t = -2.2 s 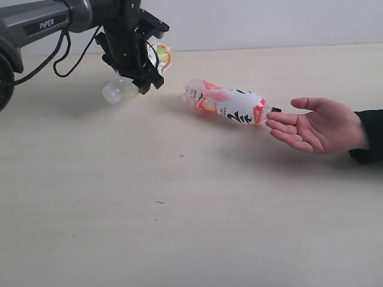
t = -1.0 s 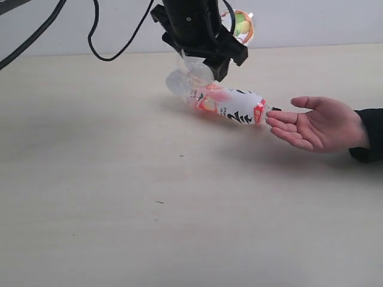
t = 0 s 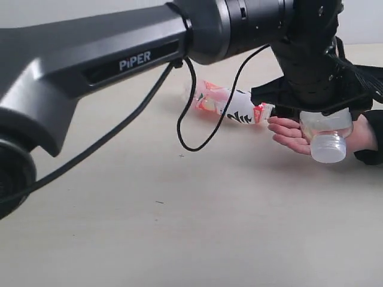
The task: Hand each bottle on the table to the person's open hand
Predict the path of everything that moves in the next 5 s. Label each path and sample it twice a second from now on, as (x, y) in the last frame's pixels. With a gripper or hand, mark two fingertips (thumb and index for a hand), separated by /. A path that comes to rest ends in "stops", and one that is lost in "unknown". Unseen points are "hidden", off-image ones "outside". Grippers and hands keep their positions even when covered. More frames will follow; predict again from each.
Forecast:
clear bottle with white cap: (323, 103) (327, 120) (331, 126) (335, 126) (336, 123) hidden hidden hidden hidden hidden hidden
person's hand: (293, 106)/(268, 120) (301, 115)/(275, 131) (312, 115)/(282, 133) (326, 107)/(290, 124) (338, 99)/(299, 111) outside outside outside outside (298, 108)/(272, 120) (298, 111)/(270, 124)
robot's left gripper: (320, 124)/(373, 122) (329, 152)/(377, 145) (321, 151)/(380, 143) (304, 124)/(370, 122) (303, 94)/(356, 107) (304, 97)/(304, 97) (203, 76)/(204, 77) (179, 74)/(179, 74) (183, 102)/(183, 102) (181, 86)/(182, 86) (185, 59)/(185, 59)

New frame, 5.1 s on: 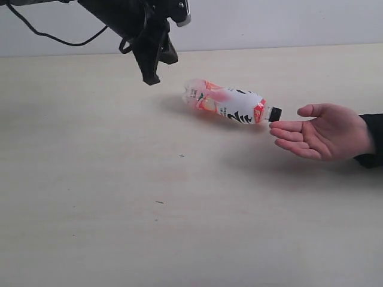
pink bottle with black cap: (229, 103) (229, 103) (229, 103) (229, 103) (229, 103) (229, 103) (229, 103) (228, 95) (226, 67) (226, 91) (253, 113)
robot's left gripper: (187, 61)/(187, 61) (211, 66)/(211, 69) (217, 57)/(216, 98) (250, 65)/(240, 107) (261, 81)/(250, 120) (261, 86)/(250, 125) (260, 95)/(252, 126) (256, 83)/(254, 115) (254, 40)/(269, 74) (241, 70)/(273, 94) (259, 92)/(302, 105)

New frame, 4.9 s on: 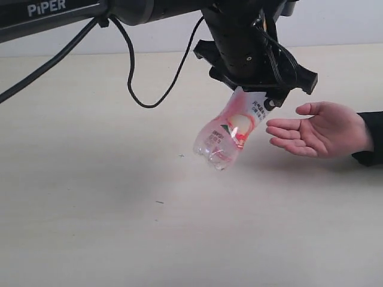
pink bottle with black cap: (245, 114) (287, 111) (330, 109) (335, 114) (331, 122) (326, 129) hidden hidden hidden hidden hidden
person's hand: (296, 110)/(266, 123) (296, 109)/(268, 121) (297, 109)/(269, 120) (298, 110)/(271, 121) (300, 110)/(273, 123) (301, 111)/(275, 124) outside outside outside outside outside
robot's left gripper: (254, 89)/(294, 106) (330, 90)/outside (339, 87)/outside (318, 121)/(360, 103) (318, 120)/(361, 103) (316, 120)/(363, 103) (313, 123)/(364, 109) (312, 91)/outside (295, 119)/(309, 126) (189, 110)/(190, 111) (81, 78)/(81, 78)

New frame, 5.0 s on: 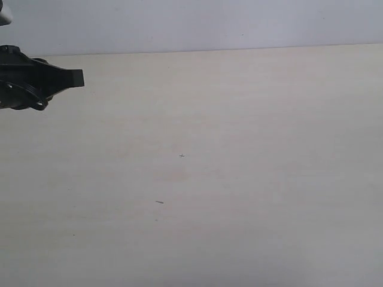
robot's left gripper: (81, 78)/(81, 78) (79, 77)/(80, 77) outside outside outside outside outside outside outside outside outside

